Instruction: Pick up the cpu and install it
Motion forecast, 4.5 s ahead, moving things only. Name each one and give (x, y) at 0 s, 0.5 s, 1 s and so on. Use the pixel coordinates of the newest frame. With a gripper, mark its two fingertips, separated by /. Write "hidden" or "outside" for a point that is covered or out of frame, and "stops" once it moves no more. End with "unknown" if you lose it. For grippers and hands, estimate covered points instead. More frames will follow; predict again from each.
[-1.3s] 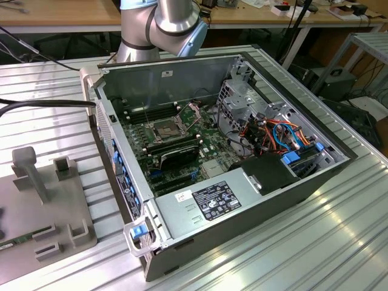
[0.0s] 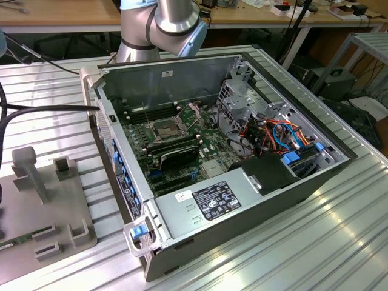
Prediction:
gripper: outside outside outside outside (0, 217)/outside (1, 218)/outside stops

